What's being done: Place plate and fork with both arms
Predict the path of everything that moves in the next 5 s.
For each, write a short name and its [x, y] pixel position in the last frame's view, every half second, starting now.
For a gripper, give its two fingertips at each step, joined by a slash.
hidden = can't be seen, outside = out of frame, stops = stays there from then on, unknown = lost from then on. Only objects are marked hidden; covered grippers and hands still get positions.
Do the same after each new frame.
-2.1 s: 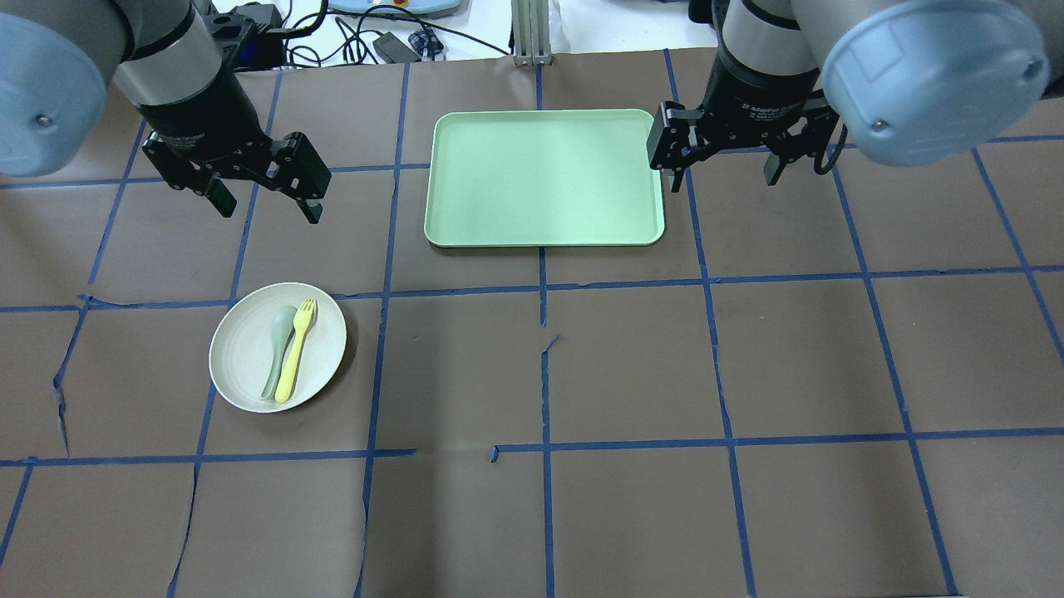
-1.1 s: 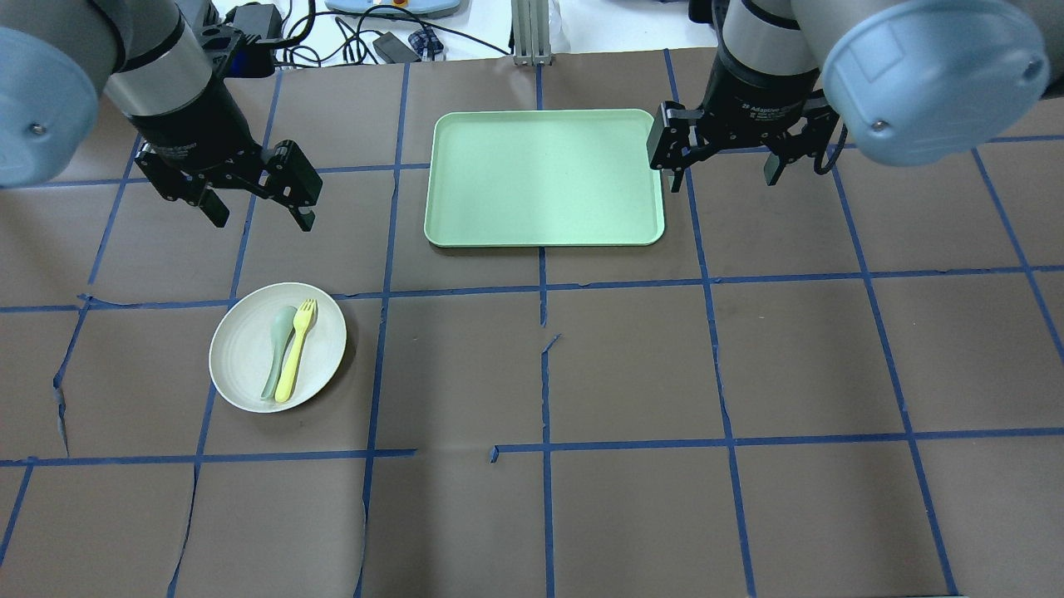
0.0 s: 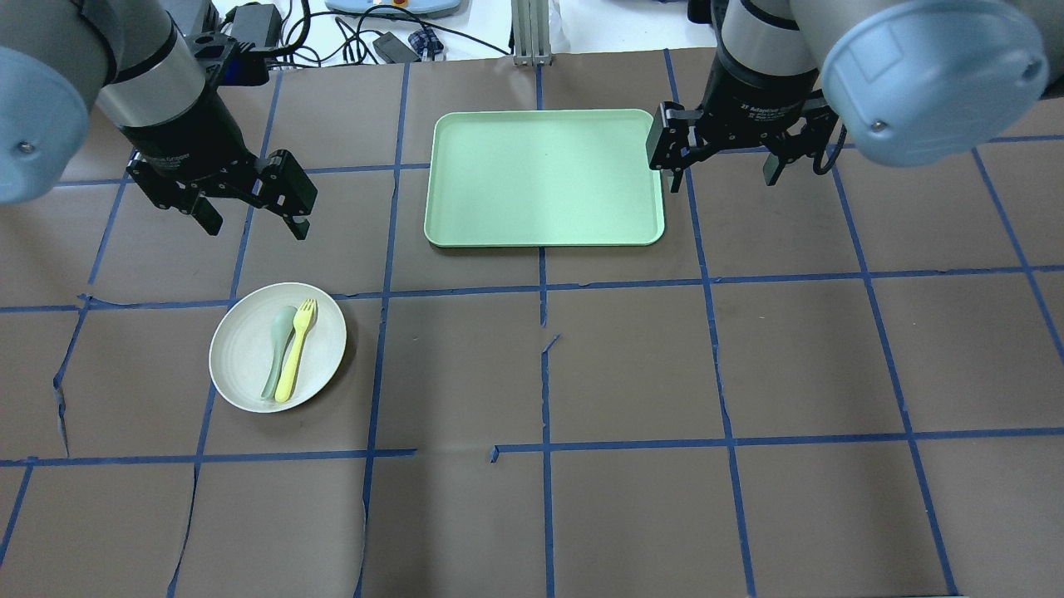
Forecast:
white round plate: [278, 347] [278, 347] [278, 347] [278, 347] [278, 347] [278, 347] [279, 346] [281, 344] [277, 321] [290, 259] [353, 195]
yellow plastic fork: [296, 350] [296, 350] [296, 350] [296, 350] [296, 350] [296, 350] [296, 349] [297, 347] [295, 324] [307, 264] [368, 201]
pale green spoon: [278, 349] [278, 349] [278, 349] [278, 349] [278, 349] [278, 349] [279, 348] [282, 346] [278, 323] [290, 265] [352, 204]
robot's left gripper: [222, 230]/[302, 234] [221, 243]/[299, 246] [152, 257]/[226, 247] [126, 298]/[191, 286] [155, 329]/[206, 321] [194, 351]/[232, 342] [207, 359]/[239, 350] [224, 357]/[228, 356] [215, 337]/[217, 336] [222, 288]/[224, 287] [278, 184]/[281, 183]
robot's right gripper: [677, 184]/[764, 178] [677, 187]/[764, 181] [677, 187]/[764, 181] [679, 181]/[767, 176] [685, 174]/[774, 170] [693, 173]/[784, 169] [697, 172]/[788, 168] [726, 157]/[819, 158] [723, 155]/[815, 154] [719, 128]/[813, 126] [710, 121]/[800, 119]

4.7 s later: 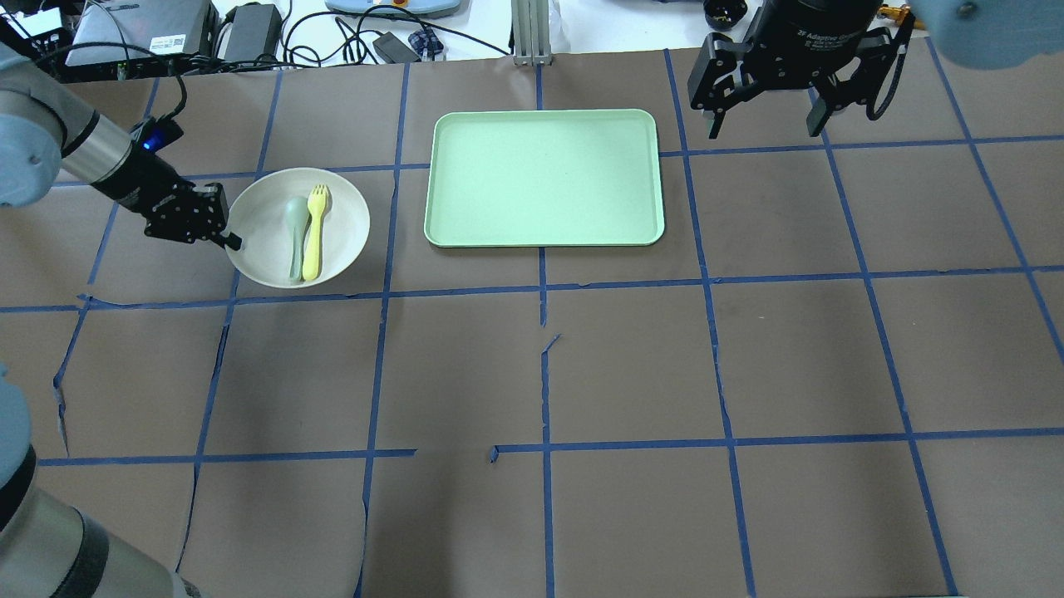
white round plate: [298, 228] [395, 170] [477, 135] [516, 154] [536, 168] stops
yellow plastic fork: [314, 233] [408, 177] [489, 143] [528, 160] [551, 173] stops
pale green spoon: [298, 236] [393, 181] [473, 146] [512, 164] [535, 177] stops
robot's left gripper: [237, 244]/[239, 243] [328, 159]/[330, 157] [423, 153]/[425, 152] [459, 167]/[461, 166] [474, 178]/[484, 174] [442, 170]/[482, 156] [319, 135]/[378, 123] [171, 110]/[254, 109] [168, 169]/[252, 169] [194, 185]/[274, 183] [195, 190]/[274, 188]
robot's right gripper: [715, 130]/[807, 128] [703, 120]/[790, 119] [694, 121]/[778, 120] [697, 123]/[782, 123] [696, 140]/[781, 141] [681, 151]/[761, 151] [611, 143]/[675, 140] [565, 155]/[613, 153] [546, 167]/[588, 166] [547, 182]/[587, 181] [550, 187]/[584, 186]

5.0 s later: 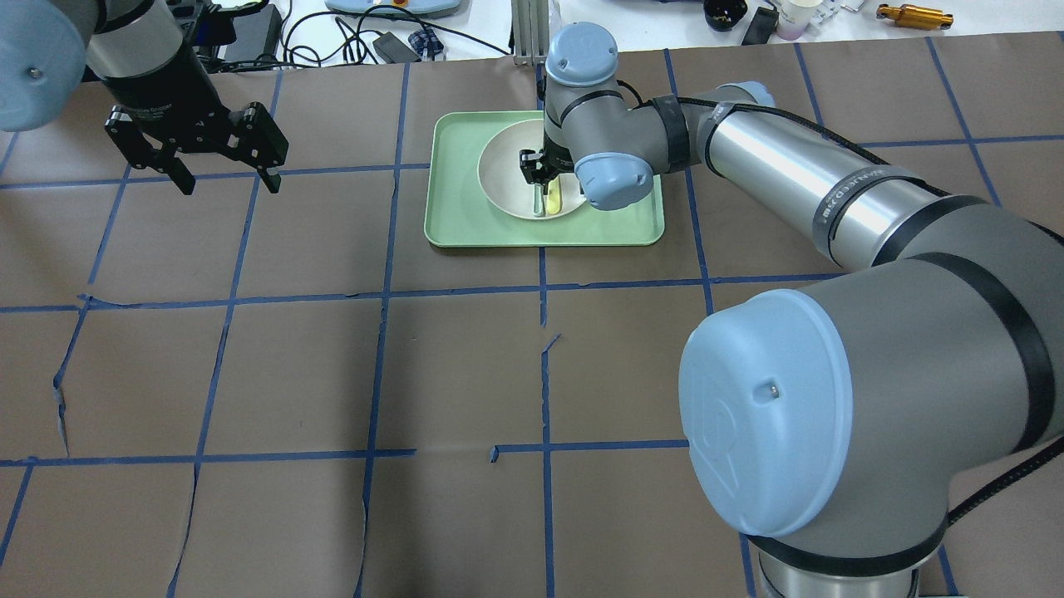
yellow plastic fork: [554, 174] [555, 174] [556, 174] [558, 173] [560, 172] [562, 164] [592, 143] [614, 160] [624, 182] stops
robot's left gripper: [195, 190]/[274, 188] [197, 199]/[276, 197] [199, 200]/[277, 200] [205, 202]/[280, 205] [207, 211]/[282, 214] [205, 219]/[280, 223] [206, 219]/[281, 223] [200, 208]/[278, 211] [198, 201]/[277, 205] [192, 195]/[273, 200] [198, 189]/[278, 193]
robot's right gripper: [550, 187]/[584, 186] [550, 188]/[582, 188] [551, 190]/[581, 190] [550, 192]/[577, 191] [556, 193]/[568, 193] [559, 190]/[566, 190] [584, 162]/[591, 161] [619, 184]/[626, 183] [619, 200]/[629, 200] [611, 189]/[656, 188] [635, 180]/[704, 173]

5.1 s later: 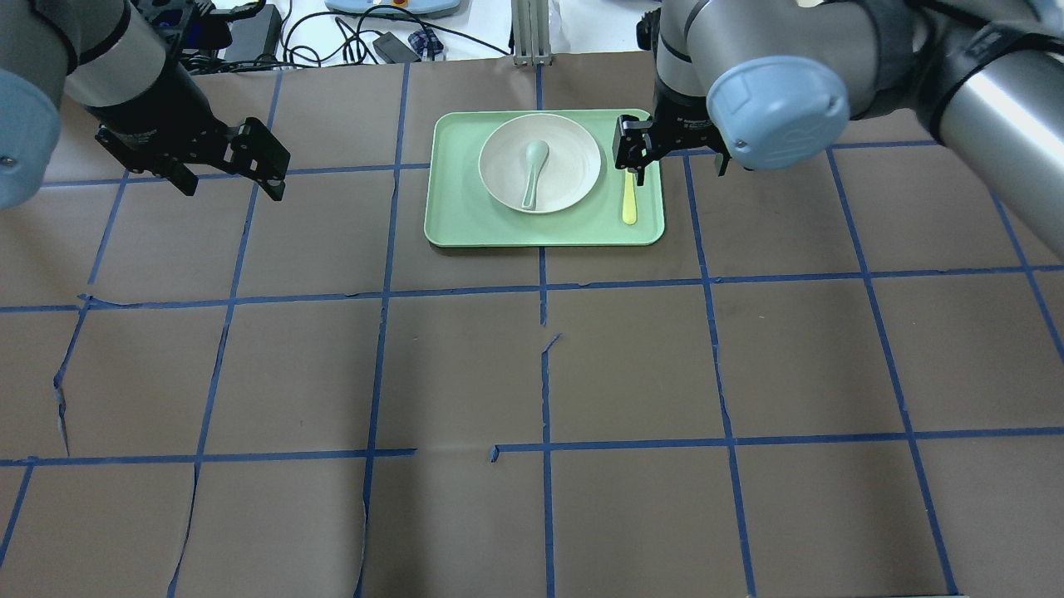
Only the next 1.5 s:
robot's right gripper: [644, 178]/[717, 169] [663, 174]/[747, 159] [703, 138]/[794, 132] [730, 122]/[826, 123]

